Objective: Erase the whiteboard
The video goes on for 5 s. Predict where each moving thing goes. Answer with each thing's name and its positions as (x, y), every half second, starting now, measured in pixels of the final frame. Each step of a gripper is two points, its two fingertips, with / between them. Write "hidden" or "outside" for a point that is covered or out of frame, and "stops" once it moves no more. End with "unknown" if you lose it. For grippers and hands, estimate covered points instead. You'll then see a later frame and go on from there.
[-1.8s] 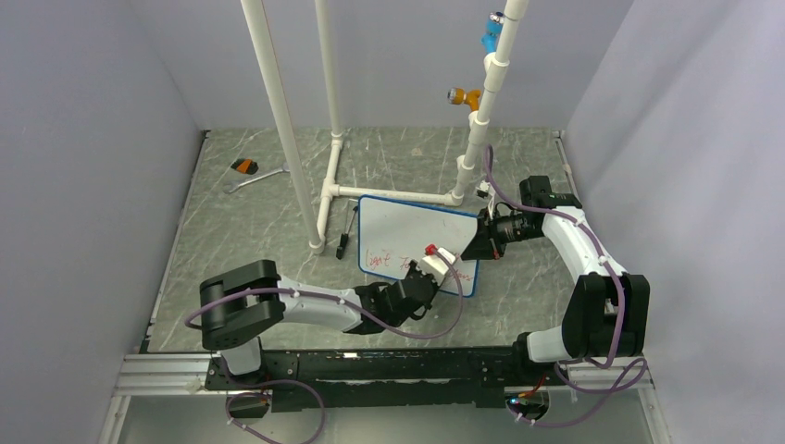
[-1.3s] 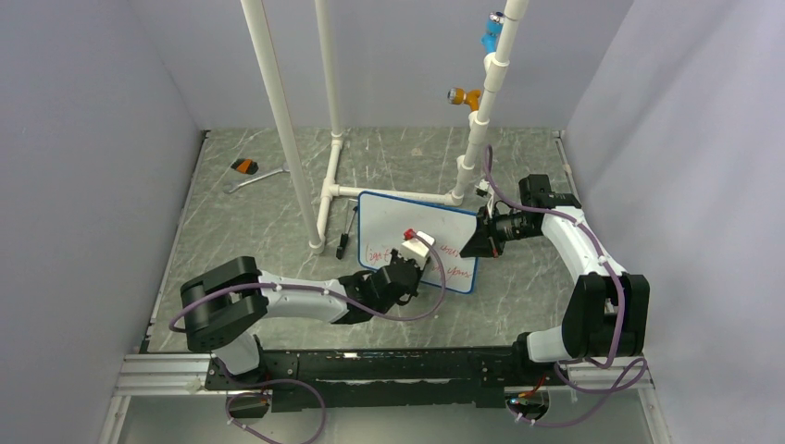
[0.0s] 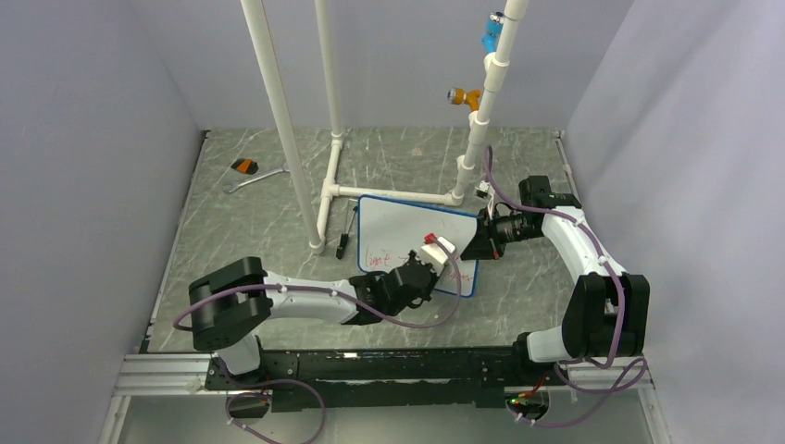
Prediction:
yellow and black eraser: hidden hidden hidden hidden hidden hidden (439, 277) (417, 279) hidden hidden hidden
robot's left gripper: (437, 268)/(437, 268) (430, 248)/(431, 248) (450, 260)/(451, 261) (431, 250)/(431, 250) (445, 265)/(446, 265) (445, 265)/(445, 266) (447, 280)/(447, 280) (409, 279)/(409, 280) (413, 305)/(422, 314) (407, 303)/(423, 320) (405, 303)/(422, 320)

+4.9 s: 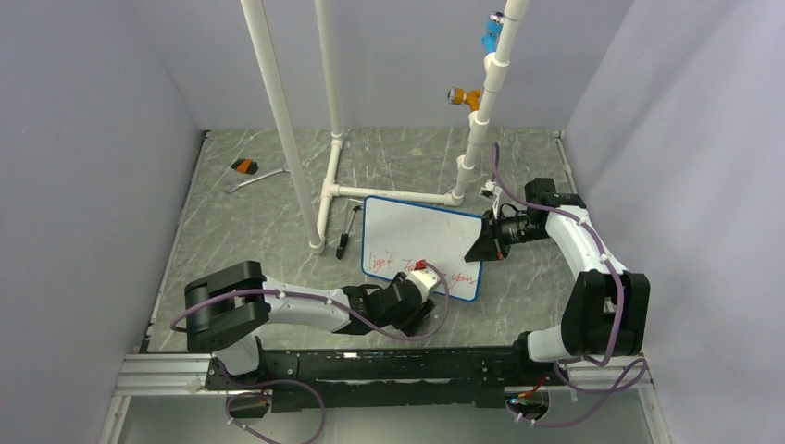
blue-framed whiteboard: (422, 249) (422, 249) (422, 249) (416, 255) (411, 260) (405, 266) (401, 270) (394, 266) (390, 258) (395, 255) (397, 255)
robot's left gripper: (405, 303)/(422, 320) (409, 305)/(425, 324) (413, 300)/(431, 321) (365, 274)/(389, 296) (323, 253)/(345, 265) (338, 262)/(352, 275) (354, 267)/(355, 270) (353, 268)/(353, 268) (350, 260)/(350, 260) (356, 256)/(357, 256) (359, 257)/(360, 257)
robot's right gripper: (466, 257)/(466, 257) (466, 257)/(466, 257) (466, 257)/(466, 257) (463, 260)/(464, 259) (456, 263)/(456, 262) (455, 268)/(455, 267) (449, 268)/(449, 267) (450, 256)/(454, 244) (464, 254)/(469, 221) (436, 324)/(420, 293) (421, 326)/(410, 306)

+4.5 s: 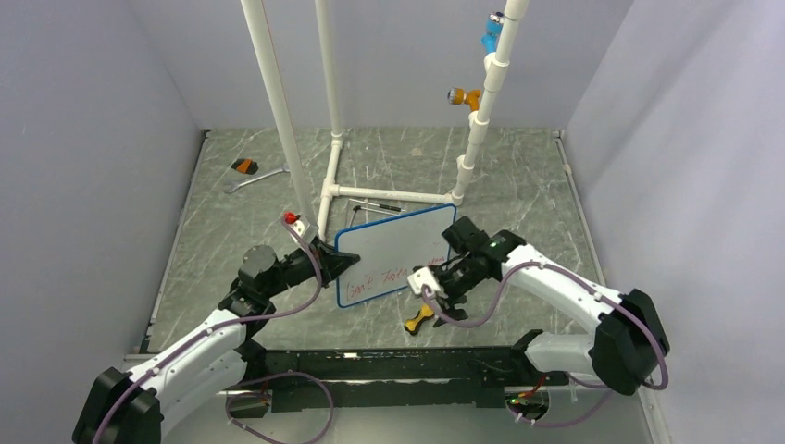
yellow and black eraser: (420, 320) (417, 322) (415, 320) (423, 300) (441, 262) (444, 256) (445, 254) (445, 251) (444, 244) (443, 239) (445, 236)
robot's left gripper: (357, 255)/(357, 256) (359, 257)/(360, 257) (360, 258)/(360, 259) (361, 260)/(362, 261) (362, 262)/(362, 262) (364, 263)/(365, 264) (367, 265)/(368, 265) stops
robot's right gripper: (434, 325)/(418, 296) (420, 327)/(409, 307) (416, 331)/(412, 324) (423, 304)/(422, 301) (442, 267)/(442, 263) (445, 258)/(446, 254) (446, 257)/(447, 254) (445, 257)/(446, 254) (446, 245)/(448, 242) stops

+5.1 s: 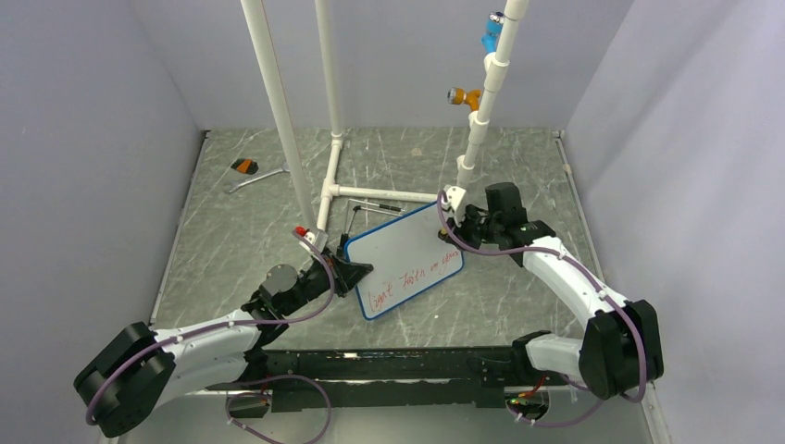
yellow and black eraser: (446, 234) (448, 236) (455, 229) (454, 228) (444, 242) (440, 242) (437, 236) (439, 219) (450, 209) (444, 220) (440, 227)
robot's right gripper: (447, 238)/(449, 235) (450, 235)/(451, 232) (453, 237)/(455, 234) (442, 245)/(444, 242) (442, 245)/(443, 242) (449, 234)/(451, 232) (451, 225)/(453, 223) (437, 217)/(439, 215) (430, 227)/(432, 225) (446, 221)/(448, 219) (441, 228)/(443, 225)

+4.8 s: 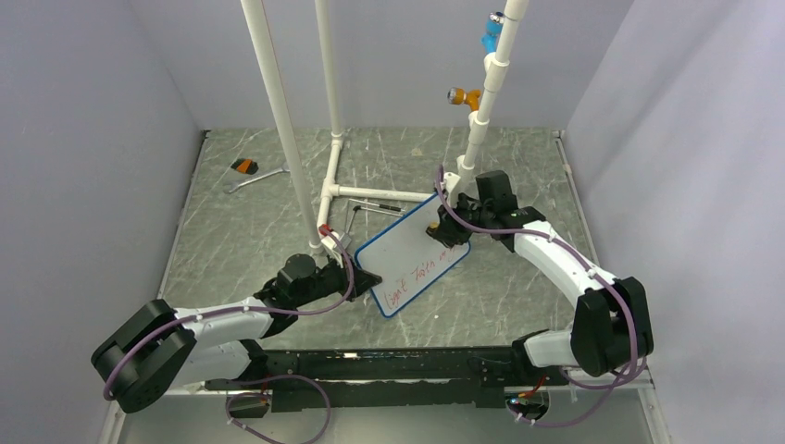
yellow and black eraser: (437, 229) (445, 223) (444, 225) (441, 231) (444, 230) (434, 226) (438, 217) (444, 213) (428, 220) (415, 229) (409, 240)
robot's right gripper: (435, 233)/(436, 231) (444, 227)/(446, 224) (441, 231)/(443, 229) (439, 235)/(441, 233) (446, 229)/(448, 227) (451, 217)/(453, 215) (433, 219)/(435, 217) (422, 229)/(424, 227) (443, 219)/(445, 217) (430, 218)/(432, 216) (406, 246)/(407, 243)

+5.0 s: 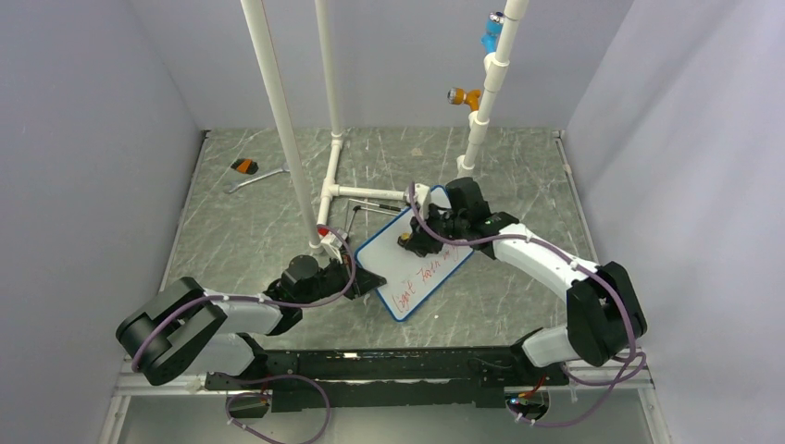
blue-framed whiteboard: (415, 254) (415, 254) (415, 255) (416, 264) (417, 267) stops
yellow and black eraser: (408, 240) (411, 238) (413, 240) (402, 274) hidden hidden hidden hidden hidden hidden hidden
robot's right gripper: (407, 244)/(408, 241) (431, 226)/(433, 224) (406, 249)/(408, 246) (392, 284)/(392, 280) (402, 319)/(401, 315) (392, 300)/(392, 296) (409, 328)/(408, 325) (393, 318)/(392, 315) (405, 329)/(404, 326) (407, 318)/(406, 315) (409, 303)/(408, 300)

